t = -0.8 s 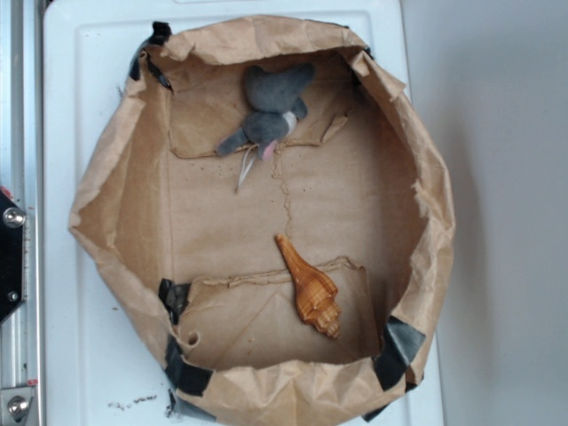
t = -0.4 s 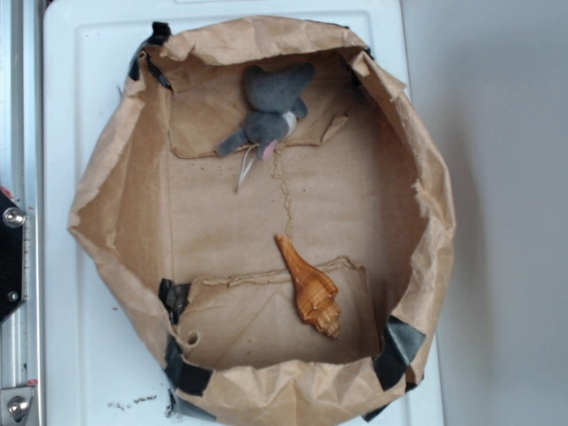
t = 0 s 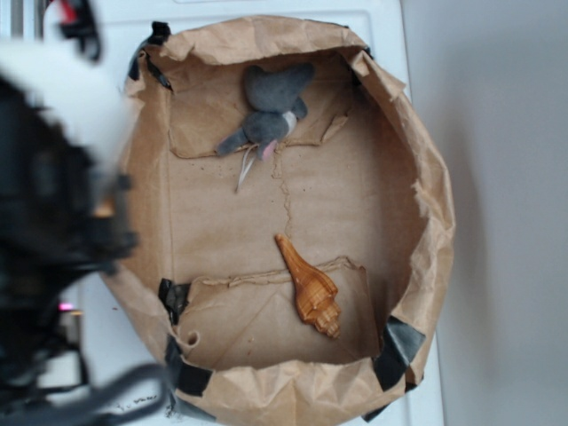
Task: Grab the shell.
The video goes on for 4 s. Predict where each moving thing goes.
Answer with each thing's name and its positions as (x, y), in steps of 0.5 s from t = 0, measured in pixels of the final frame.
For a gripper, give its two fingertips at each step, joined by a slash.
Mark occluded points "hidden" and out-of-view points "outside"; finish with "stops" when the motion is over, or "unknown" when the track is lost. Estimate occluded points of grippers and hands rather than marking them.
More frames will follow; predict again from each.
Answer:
robot's right gripper: (142, 164)/(146, 312) (358, 144)/(321, 271) (367, 177)/(324, 266) (332, 199)/(288, 284) (333, 199)/(289, 283) (374, 214)/(335, 293) (413, 230)/(368, 302) (436, 229)/(393, 297) (420, 231)/(386, 284)

